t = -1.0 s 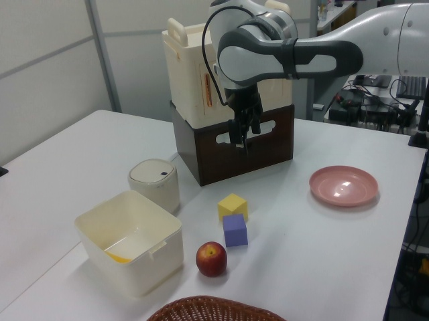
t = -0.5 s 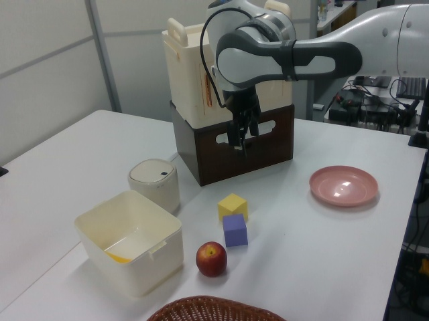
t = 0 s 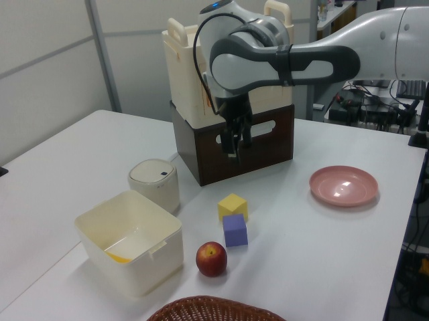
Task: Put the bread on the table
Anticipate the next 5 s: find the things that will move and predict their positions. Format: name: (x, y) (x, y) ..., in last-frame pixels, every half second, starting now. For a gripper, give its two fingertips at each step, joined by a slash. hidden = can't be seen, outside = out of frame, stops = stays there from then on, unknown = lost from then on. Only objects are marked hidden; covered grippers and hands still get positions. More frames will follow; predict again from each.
bread loaf with orange top: hidden hidden hidden hidden hidden hidden hidden hidden (237, 294) (248, 230) (258, 203)
gripper: (248, 142)/(237, 163) (233, 170)/(226, 192) (235, 208)/(236, 234) (242, 258)/(250, 290) (250, 318)/outside outside outside outside (244, 291)/(244, 295) (254, 222)/(254, 225) (263, 194)/(262, 198)

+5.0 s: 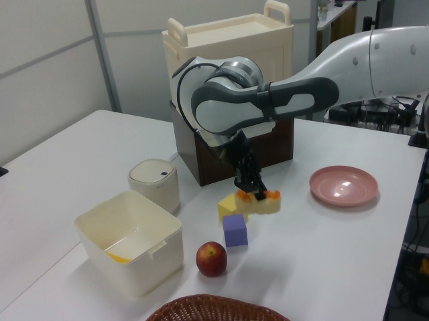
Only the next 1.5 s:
bread loaf with orange top: (258, 202) (271, 245) stops
gripper: (264, 193)/(263, 198) (263, 172)/(257, 194) (256, 143)/(247, 164) (250, 139)/(234, 156)

